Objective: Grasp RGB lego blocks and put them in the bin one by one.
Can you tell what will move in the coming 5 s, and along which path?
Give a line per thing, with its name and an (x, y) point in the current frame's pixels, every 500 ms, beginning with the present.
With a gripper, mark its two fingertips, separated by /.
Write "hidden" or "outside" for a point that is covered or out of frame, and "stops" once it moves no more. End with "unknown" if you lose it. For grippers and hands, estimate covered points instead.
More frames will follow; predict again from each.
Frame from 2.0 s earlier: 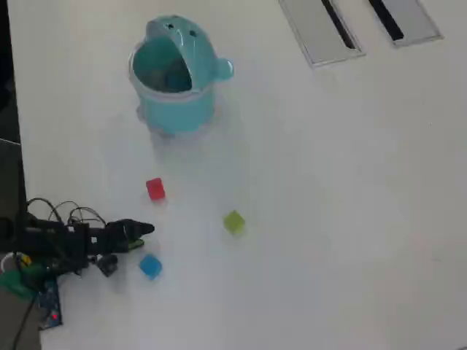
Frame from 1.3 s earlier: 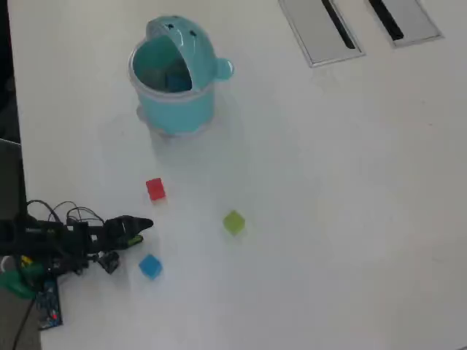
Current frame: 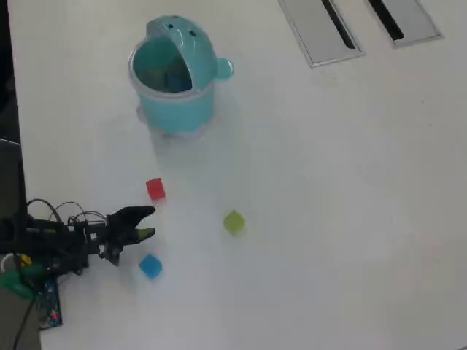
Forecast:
gripper: (156, 210)/(154, 225) (149, 193)/(154, 211) (147, 190)/(153, 209) (141, 180)/(150, 198) (130, 169)/(142, 181) (135, 167)/(146, 180) (130, 172)/(141, 185) (143, 176)/(153, 189) (153, 178)/(162, 191) (162, 184)/(169, 194) (160, 171)/(165, 181)

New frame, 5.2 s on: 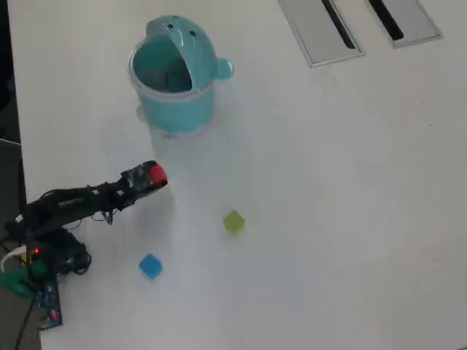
red lego block: (157, 174) (142, 147) (120, 105) (120, 84) (139, 72) (155, 75) (162, 87) hidden hidden hidden hidden
gripper: (158, 162)/(164, 172) (141, 132)/(150, 142) (117, 91)/(129, 99) (116, 71)/(128, 76) (140, 53)/(152, 58) (146, 52)/(158, 56) (147, 68)/(160, 71) (160, 96)/(173, 104) (188, 146)/(197, 159) (191, 183)/(197, 198) (195, 202)/(202, 215)

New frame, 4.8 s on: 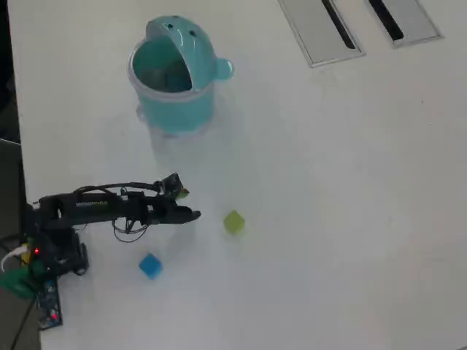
green lego block: (233, 222) (233, 222) (233, 222) (240, 225) (226, 205) (207, 179) (177, 147) (153, 126) (135, 107) (125, 89) (141, 76)
gripper: (192, 193)/(199, 207) (209, 211)/(215, 224) (226, 216)/(232, 229) (243, 218)/(248, 232) (252, 215)/(255, 225) (213, 167)/(218, 176) (181, 132)/(188, 141) (152, 108)/(162, 116) (117, 89)/(128, 95) (123, 71)/(134, 75) (131, 48)/(143, 53)

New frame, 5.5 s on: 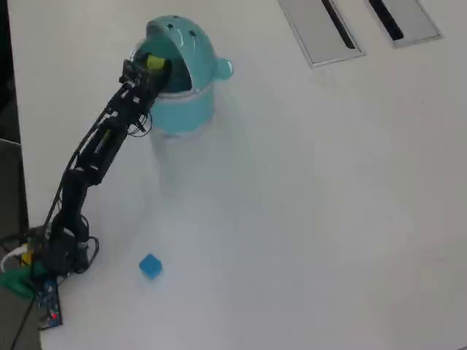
gripper: (153, 46)/(164, 51) (147, 58)/(161, 62) (146, 68)/(159, 74) (138, 91)/(150, 97) (131, 118)/(144, 125) (155, 168)/(164, 181) (157, 210)/(163, 224) (153, 234)/(159, 246) (134, 249)/(142, 261) (146, 256)/(154, 269) (156, 262)/(160, 272)

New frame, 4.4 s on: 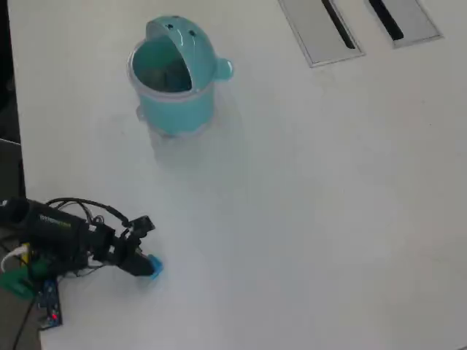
blue lego block: (151, 266) (153, 263) (154, 247) (151, 215) (143, 181) (131, 129) (137, 90) (141, 66) hidden hidden hidden
gripper: (145, 254)/(153, 267) (153, 263)/(159, 275) (163, 241)/(167, 250) (153, 202)/(158, 211) (145, 173)/(152, 182) (122, 115)/(133, 122) (124, 62)/(136, 68) (143, 56)/(155, 61) (144, 53)/(158, 57) (136, 63)/(149, 67) (130, 80)/(144, 87)

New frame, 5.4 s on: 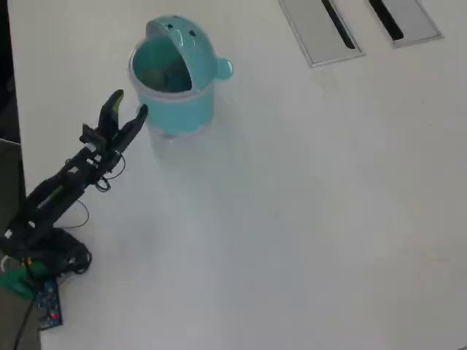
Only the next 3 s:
gripper: (127, 88)/(143, 98) (130, 116)/(144, 130) (157, 165)/(166, 179) (153, 194)/(158, 206) (153, 207)/(157, 216) (159, 222)/(154, 229) (154, 230)/(145, 238)

